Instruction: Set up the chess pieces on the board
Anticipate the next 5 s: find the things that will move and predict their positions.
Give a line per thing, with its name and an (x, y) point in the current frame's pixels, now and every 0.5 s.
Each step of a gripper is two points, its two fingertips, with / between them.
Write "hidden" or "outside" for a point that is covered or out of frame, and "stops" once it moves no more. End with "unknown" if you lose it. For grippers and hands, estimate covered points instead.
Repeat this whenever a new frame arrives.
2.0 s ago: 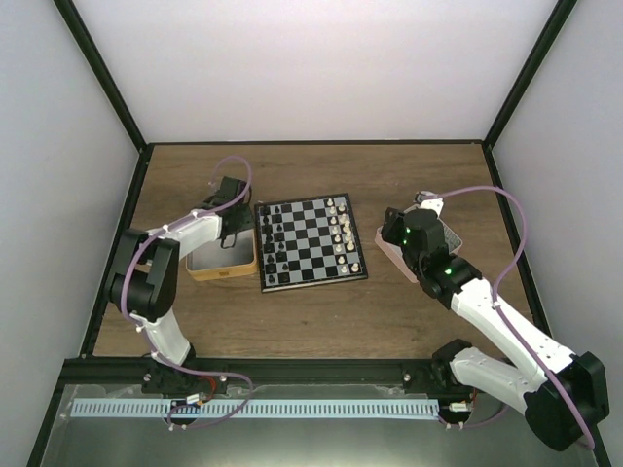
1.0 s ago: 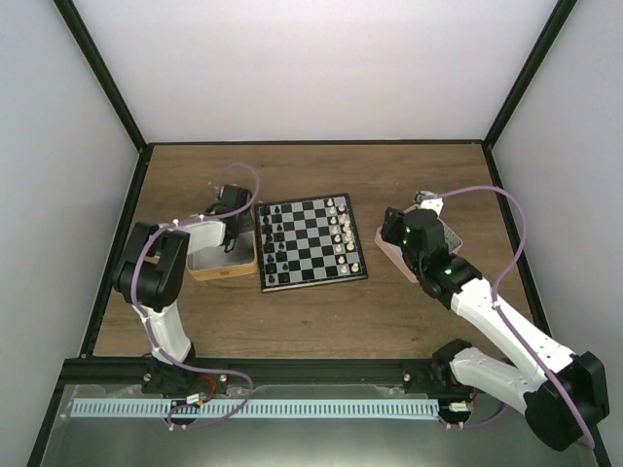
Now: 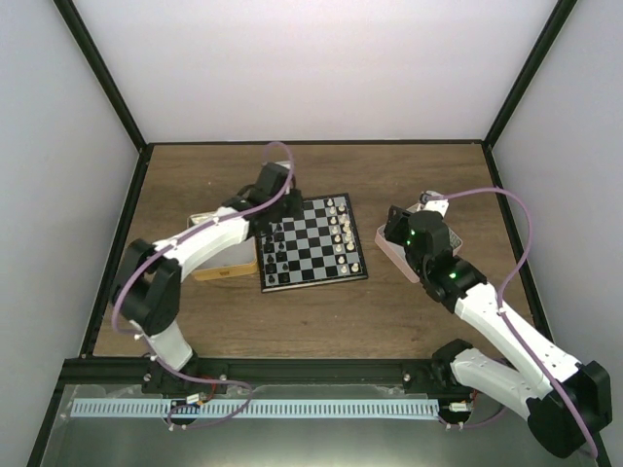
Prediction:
left gripper: (298, 213)/(297, 207) (337, 240)/(338, 234) (349, 254)/(352, 249) (350, 257)/(353, 253) (350, 259)/(354, 253) (349, 255)/(356, 247) (353, 226)/(357, 217) (275, 223)/(276, 215) (251, 228)/(251, 218) (245, 229)/(245, 220) (245, 230)/(245, 222)
right gripper: (391, 206)/(386, 233) (399, 209)/(392, 234) (409, 209)/(399, 236) (415, 211)/(404, 239) (422, 213)/(411, 239) (422, 213)/(411, 239) (422, 213)/(410, 239) (416, 212)/(404, 239) (409, 214)/(399, 239) stops

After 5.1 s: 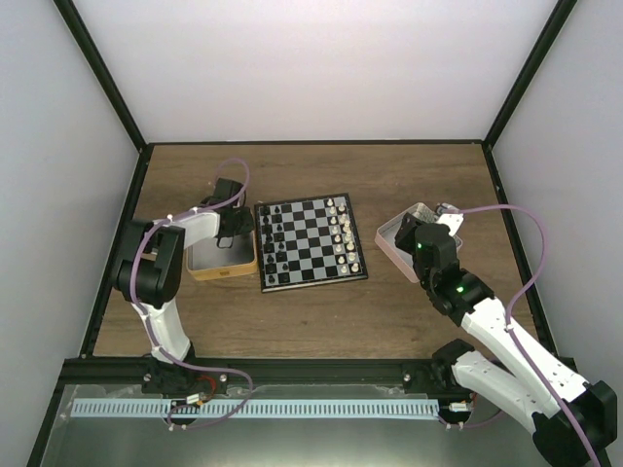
left gripper: (245, 231)/(245, 223) (243, 229)/(243, 223) (261, 222)/(260, 216) (294, 247)/(299, 246) (302, 256)/(308, 256) (302, 258)/(308, 258) (302, 259)/(308, 259) (302, 259)/(308, 259) (301, 259)/(307, 259) (302, 253)/(308, 252) (310, 235)/(313, 231)
right gripper: (406, 214)/(397, 239) (406, 214)/(397, 239) (405, 212)/(396, 238) (405, 211)/(396, 238) (405, 211)/(396, 237) (405, 211)/(396, 237) (405, 211)/(396, 237) (404, 211)/(395, 238) (394, 212)/(389, 238) (372, 213)/(373, 239) (348, 216)/(354, 242)

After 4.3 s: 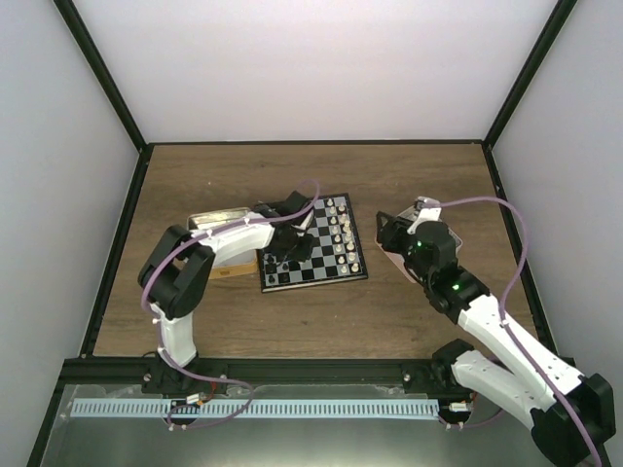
left gripper: (300, 259)/(306, 259) (307, 241)/(311, 238) (314, 223)/(317, 217) (317, 216)/(319, 207) (315, 216)/(316, 207) (282, 229)/(278, 213) (261, 227)/(255, 208) (253, 219)/(247, 199) (252, 218)/(246, 198) (253, 219)/(247, 199) (257, 223)/(253, 202)
right gripper: (380, 212)/(379, 238) (356, 215)/(361, 241) (332, 218)/(342, 244) (320, 217)/(332, 241) (318, 214)/(328, 234) (322, 235)/(328, 255) (315, 250)/(320, 266) (308, 256)/(313, 267) (308, 258)/(313, 266) (314, 224)/(316, 231) (330, 199)/(334, 203)

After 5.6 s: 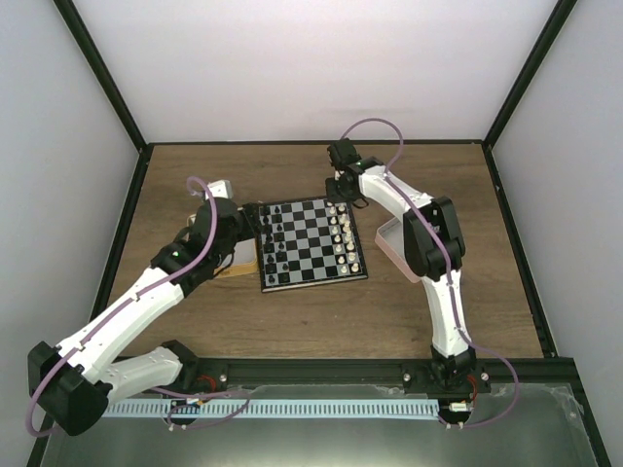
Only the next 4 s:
left gripper: (262, 228)/(258, 204) (262, 228)/(258, 204) (246, 223)/(240, 202) (215, 227)/(208, 212) (204, 241)/(197, 227) (199, 251)/(192, 239) (196, 244)/(189, 231) (191, 217)/(182, 195) (173, 241)/(167, 200)
right gripper: (335, 198)/(342, 199) (335, 199)/(343, 200) (333, 189)/(342, 192) (341, 195)/(344, 208) (357, 209)/(359, 224) (360, 206)/(362, 223) (366, 203)/(368, 222) (390, 202)/(391, 229) (439, 208)/(436, 250)

